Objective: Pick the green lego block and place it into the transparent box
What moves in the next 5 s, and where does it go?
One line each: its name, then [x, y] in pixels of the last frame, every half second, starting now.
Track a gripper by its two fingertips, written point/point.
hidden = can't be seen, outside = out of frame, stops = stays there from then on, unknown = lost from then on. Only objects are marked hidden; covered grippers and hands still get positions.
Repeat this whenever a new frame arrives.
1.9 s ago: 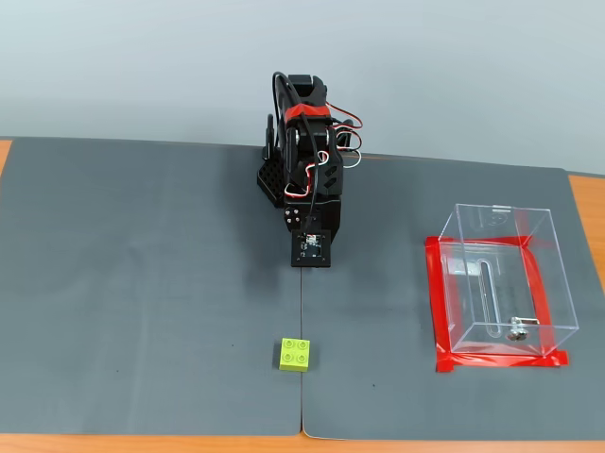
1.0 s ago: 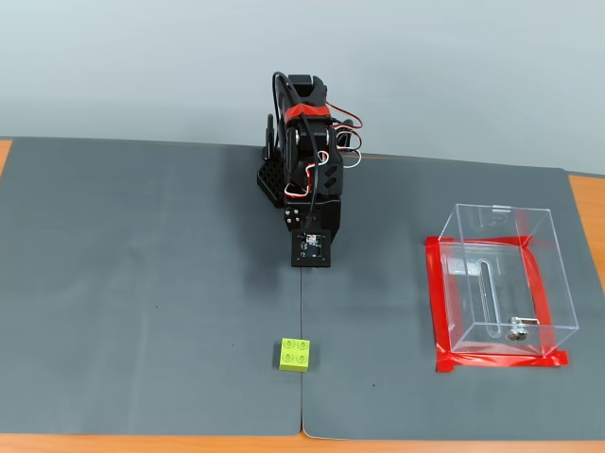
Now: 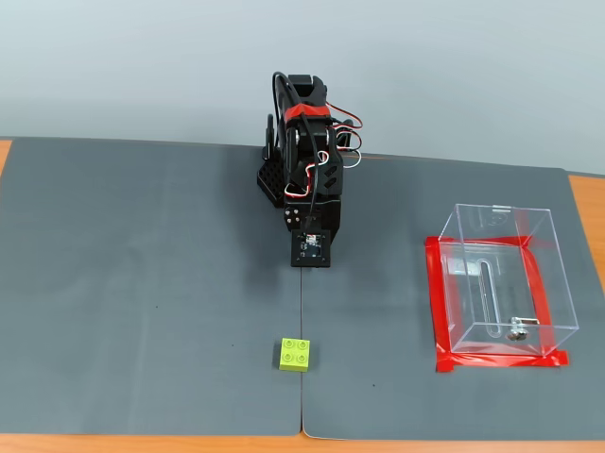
gripper: [307, 267]/[307, 268] [307, 267]/[307, 268] [307, 267]/[307, 268] [311, 269]/[311, 269] [316, 293]/[316, 293] [306, 316]/[306, 317] [305, 338]/[311, 372] [305, 344]/[311, 381] [315, 351]/[323, 388] [314, 351]/[322, 388] [315, 356]/[323, 393]

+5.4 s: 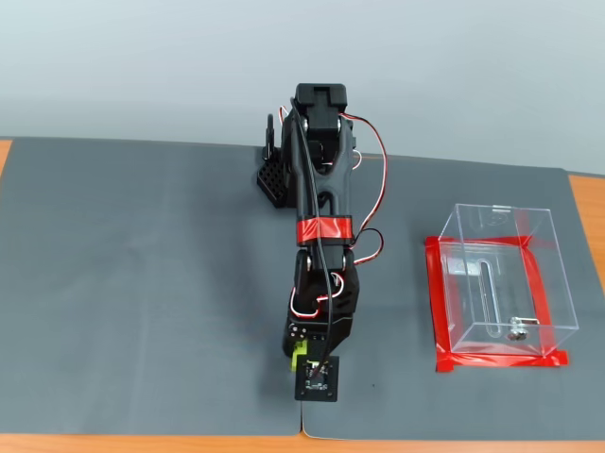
green lego block: [306, 356] [311, 354] [361, 328] [443, 286] [486, 263] [524, 240] [506, 262] [492, 266] stops
gripper: [314, 356]/[318, 373] [317, 359]/[320, 374] [346, 340]/[353, 348] [482, 272]/[498, 271] [521, 240]/[539, 237] [518, 247]/[536, 245] [525, 233]/[558, 229] [508, 243]/[509, 243] [361, 240]/[361, 240] [318, 243]/[318, 243] [296, 260]/[296, 261]

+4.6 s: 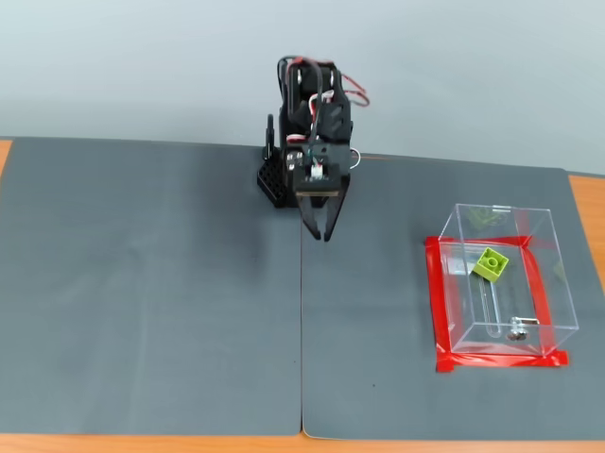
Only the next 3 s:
gripper: [315, 246]/[315, 246] [296, 264]/[296, 265] [293, 274]/[293, 275] [294, 268]/[294, 268] [299, 266]/[299, 266] stops

